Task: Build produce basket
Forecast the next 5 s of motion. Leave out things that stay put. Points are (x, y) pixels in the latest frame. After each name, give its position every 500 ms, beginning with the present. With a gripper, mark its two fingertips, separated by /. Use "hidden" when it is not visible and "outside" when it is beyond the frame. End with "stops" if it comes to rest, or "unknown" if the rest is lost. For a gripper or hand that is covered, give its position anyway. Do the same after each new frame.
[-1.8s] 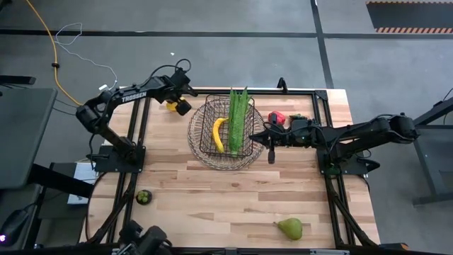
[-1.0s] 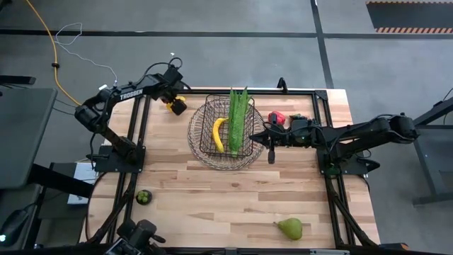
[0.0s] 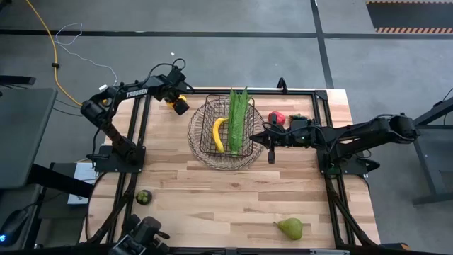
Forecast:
yellow star fruit: (176, 102) (181, 96) (187, 89) (191, 101) (195, 117) (199, 133) (200, 136) (213, 135) (220, 135) (225, 135) (226, 137)
robot's left gripper: (174, 97)/(179, 104) (176, 98)/(177, 99) (183, 91)/(183, 91) (188, 94)/(188, 95) (188, 116)/(188, 117) (195, 135)/(195, 135) (195, 136)/(195, 136) (205, 134)/(205, 135) (226, 131)/(226, 131) stops

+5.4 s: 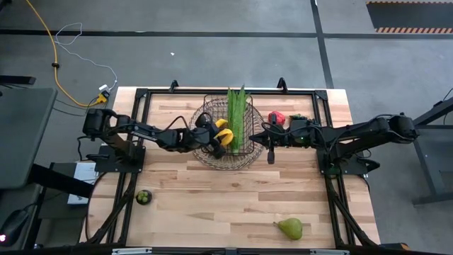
robot's left gripper: (224, 129)/(227, 133) (221, 128)/(225, 136) (205, 137)/(207, 147) (193, 134)/(195, 144) stops
robot's right gripper: (249, 138)/(249, 138) (249, 138)/(249, 138) (249, 138)/(249, 138) (249, 138)/(249, 138) (249, 138)/(249, 138) (254, 121)/(258, 116) (271, 112)/(285, 100) (271, 122)/(284, 113) (268, 127)/(281, 118) (269, 126)/(280, 118) (272, 120)/(280, 113)

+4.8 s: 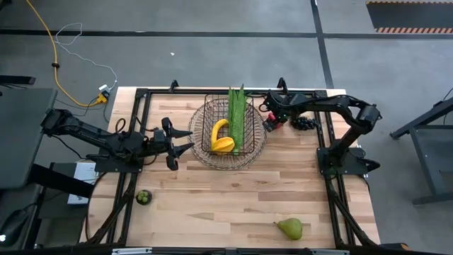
red bell pepper: (276, 120) (269, 116) (265, 131) (265, 132) (249, 127) (233, 123) (220, 120) (221, 124) stops
robot's right gripper: (271, 124)/(279, 118) (263, 122)/(270, 114) (260, 138)/(261, 125) (260, 138)/(261, 126) (240, 130)/(245, 119) (218, 122)/(225, 113) (218, 122)/(224, 112) (217, 125)/(222, 113) (218, 125)/(223, 109) (240, 140)/(243, 122) (249, 142)/(252, 124)

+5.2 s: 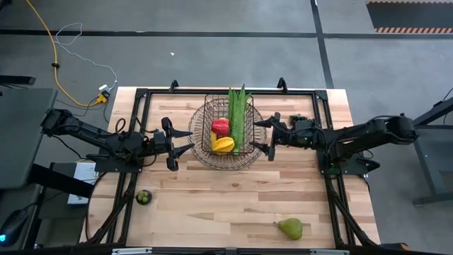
green pear: (290, 228) (290, 228) (290, 228) (290, 228) (289, 228) (289, 227) (283, 210) (258, 178) (240, 148) (234, 132) (229, 119)
robot's right gripper: (249, 142)/(252, 124) (260, 176)/(261, 159) (279, 212)/(283, 195) (286, 233)/(295, 215) (289, 238)/(298, 221) (288, 236)/(297, 219) (284, 216)/(288, 201) (257, 181)/(261, 165) (240, 158)/(241, 141) (238, 148)/(239, 131) (222, 123)/(228, 110)

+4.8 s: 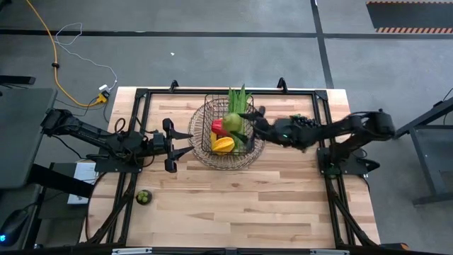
green pear: (232, 123) (223, 110) (220, 106) (220, 111) stops
robot's right gripper: (231, 131)/(236, 116) (217, 114)/(225, 103) (217, 113)/(226, 103) (219, 116)/(228, 102) (241, 139)/(246, 122) (249, 143)/(252, 125) stops

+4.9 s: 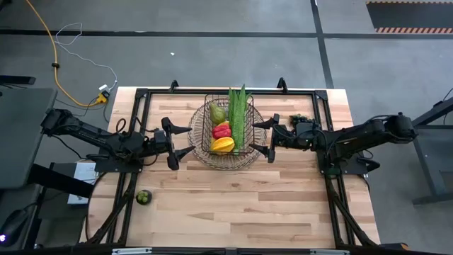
dark mangosteen with green cap: (144, 197) (144, 197) (144, 197) (144, 197) (144, 197) (144, 197) (144, 197) (147, 194) (151, 192) (181, 164) (191, 145)
robot's left gripper: (193, 130)/(196, 146) (193, 130)/(196, 146) (193, 130)/(196, 147) (187, 166)/(184, 182) (150, 179)/(156, 193) (139, 189)/(147, 202) (140, 190)/(149, 203) (138, 191)/(146, 203) (154, 190)/(156, 202) (183, 157)/(185, 171) (196, 133)/(196, 146)

